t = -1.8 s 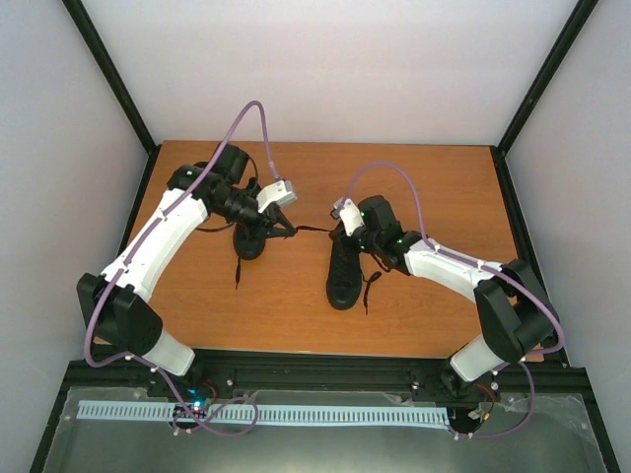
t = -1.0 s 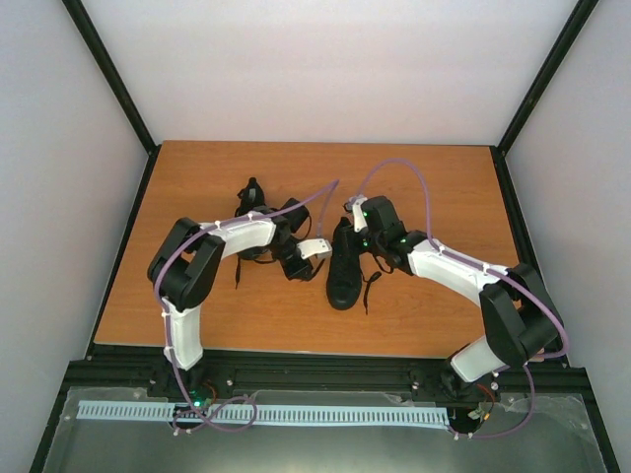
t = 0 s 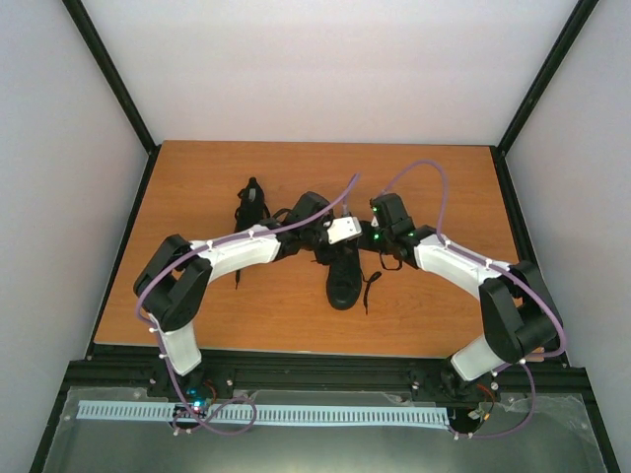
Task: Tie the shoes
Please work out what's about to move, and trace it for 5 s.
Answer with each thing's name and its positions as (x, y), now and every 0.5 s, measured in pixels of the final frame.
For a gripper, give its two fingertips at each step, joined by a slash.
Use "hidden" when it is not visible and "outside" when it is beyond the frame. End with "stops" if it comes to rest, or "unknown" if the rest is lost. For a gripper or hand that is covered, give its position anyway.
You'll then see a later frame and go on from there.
black shoelace: (350, 264) (350, 264) (350, 264) (350, 264) (350, 264) (349, 264) (347, 255) (343, 245) stops
robot's left gripper: (342, 231)/(349, 252) (336, 228)/(347, 248) (340, 233)/(346, 245) (345, 241)/(345, 242) stops
robot's right gripper: (356, 235)/(358, 235) (351, 239)/(352, 240) (352, 236)/(353, 237) (354, 237)/(358, 238) (367, 263)/(381, 266) (363, 295)/(375, 296) (380, 280)/(381, 281) (351, 195)/(352, 196) (333, 202)/(338, 205) (339, 197)/(353, 203) (343, 212)/(355, 217)

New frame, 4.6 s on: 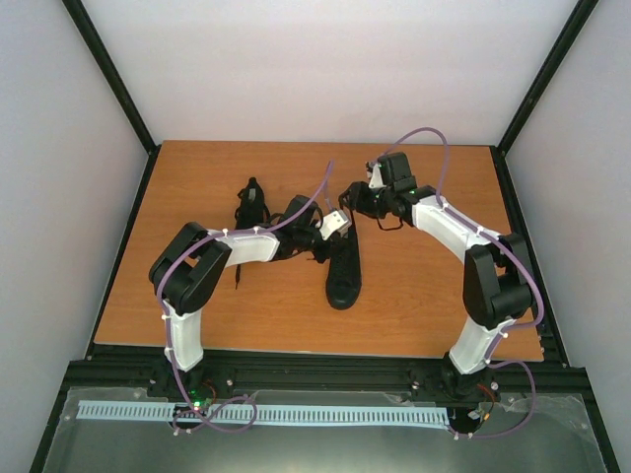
robot's left gripper: (345, 244)/(345, 244) (343, 246)/(344, 246) (344, 245)/(344, 245) (344, 244)/(345, 246) (336, 235)/(334, 252) (332, 200)/(331, 220) (347, 192)/(340, 212) (336, 198)/(332, 202) (335, 202)/(334, 203) (333, 195)/(331, 215) (345, 242)/(345, 256)
robot's right gripper: (340, 199)/(353, 204) (344, 214)/(356, 219) (343, 229)/(356, 236) (346, 232)/(347, 232) (349, 235)/(350, 235) (348, 236)/(349, 237) (347, 238)/(348, 238) (348, 239)/(349, 240) (347, 238)/(348, 239) (348, 233)/(349, 233) (349, 231)/(350, 231)

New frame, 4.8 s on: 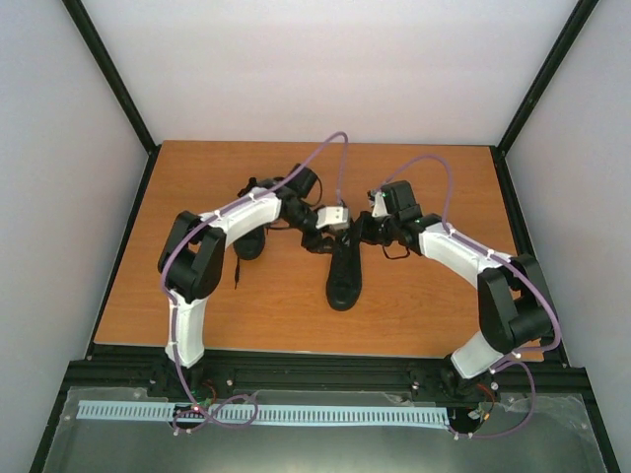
robot's right gripper: (349, 230)/(350, 230) (348, 230)/(349, 231) (350, 231)/(357, 233) (363, 216)/(374, 222) (357, 228)/(361, 231) (363, 225)/(364, 226) (340, 210)/(341, 210) (334, 218)/(339, 218) (352, 208)/(361, 209) (345, 225)/(354, 227) (346, 231)/(347, 231)

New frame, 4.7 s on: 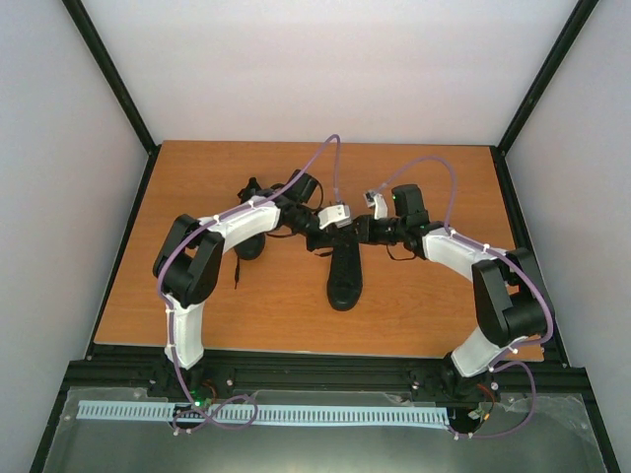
black shoelace: (341, 248) (341, 249) (341, 249) (341, 249) (341, 249) (341, 253) (342, 255) (344, 252) (343, 252) (339, 255) (333, 258)
robot's left gripper: (344, 245)/(344, 246) (333, 224)/(332, 240) (326, 226)/(322, 244) (331, 234)/(329, 241) (320, 244)/(319, 244) (328, 267)/(328, 267) (348, 261)/(348, 262) (365, 253)/(365, 254) (356, 253)/(360, 257) (333, 258)/(336, 272) (304, 262)/(309, 281)

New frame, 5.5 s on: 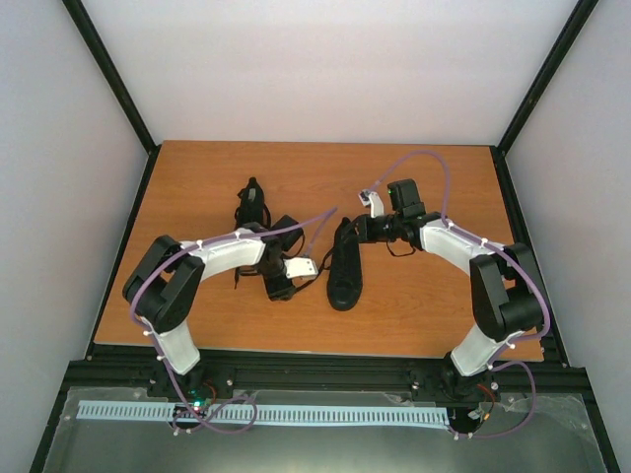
black shoelace: (331, 259) (332, 259) (337, 256) (343, 258) (349, 260) stops
robot's left gripper: (283, 281)/(288, 300) (289, 289)/(289, 289) (308, 279)/(308, 279) (354, 284)/(354, 284) (377, 285)/(377, 288) (379, 275)/(378, 292) (292, 220)/(296, 253) (301, 245)/(310, 277) (327, 245)/(332, 271) (338, 237)/(342, 258) (338, 239)/(335, 266)

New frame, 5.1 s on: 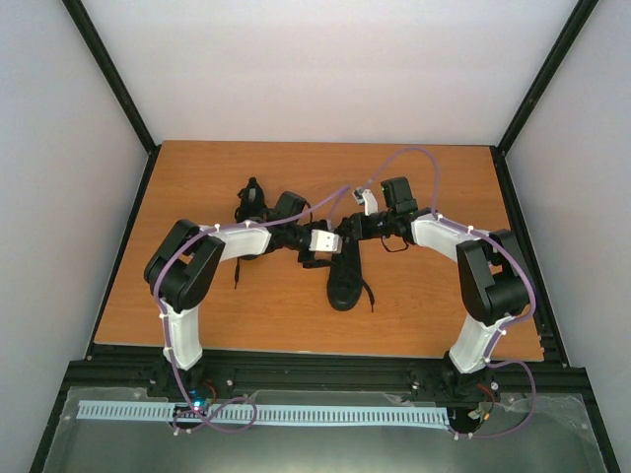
robot's left gripper: (339, 237)/(336, 264) (342, 243)/(341, 266) (345, 240)/(346, 254) (345, 243)/(346, 250) (343, 245)/(344, 253) (343, 245)/(343, 254) (343, 245)/(343, 254) (342, 243)/(343, 256) (329, 247)/(326, 271) (328, 260)/(325, 278) (325, 268)/(325, 269)
robot's right gripper: (338, 230)/(339, 230) (338, 229)/(339, 229) (338, 229)/(339, 228) (337, 230)/(342, 229) (353, 225)/(362, 224) (354, 252)/(362, 251) (351, 258)/(358, 256) (351, 260)/(354, 260) stops

